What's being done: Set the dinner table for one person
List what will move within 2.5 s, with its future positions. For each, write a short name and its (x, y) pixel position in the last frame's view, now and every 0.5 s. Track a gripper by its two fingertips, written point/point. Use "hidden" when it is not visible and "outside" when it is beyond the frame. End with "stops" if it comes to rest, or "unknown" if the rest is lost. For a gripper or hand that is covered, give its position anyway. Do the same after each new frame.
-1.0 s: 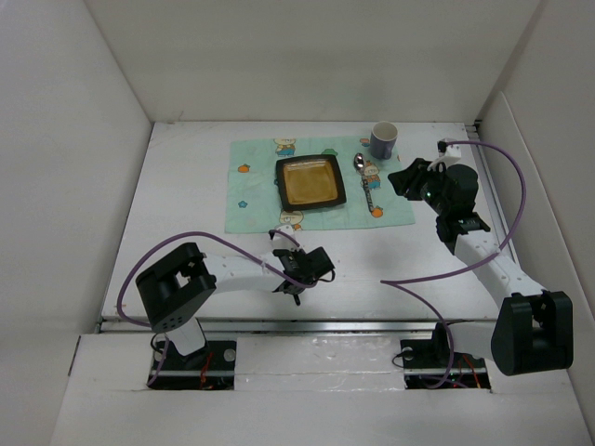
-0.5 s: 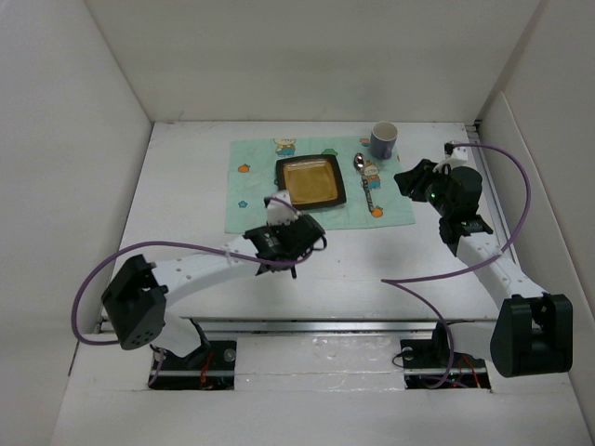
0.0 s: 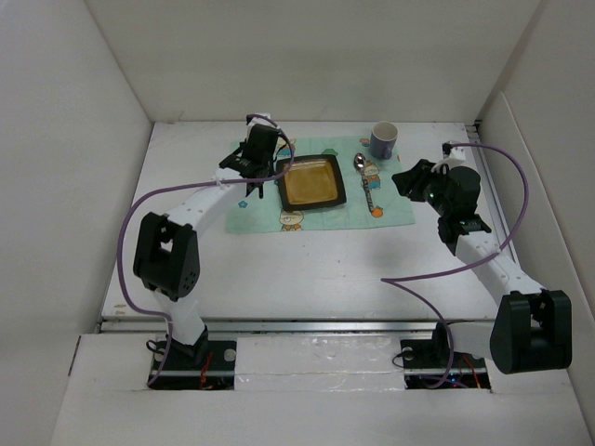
fork with black handle: (261, 164) (262, 177) (261, 183) (260, 188) stops
robot's left gripper: (259, 167)/(264, 167) (262, 182)/(267, 182) (259, 188)/(263, 188) (251, 191)/(268, 192) (231, 140)/(265, 133) (191, 185)/(228, 178)
robot's right gripper: (393, 175)/(401, 177) (390, 177)/(398, 178) (387, 178)/(396, 179) (386, 179)/(395, 180) (385, 179)/(395, 180) (413, 171)/(429, 171)

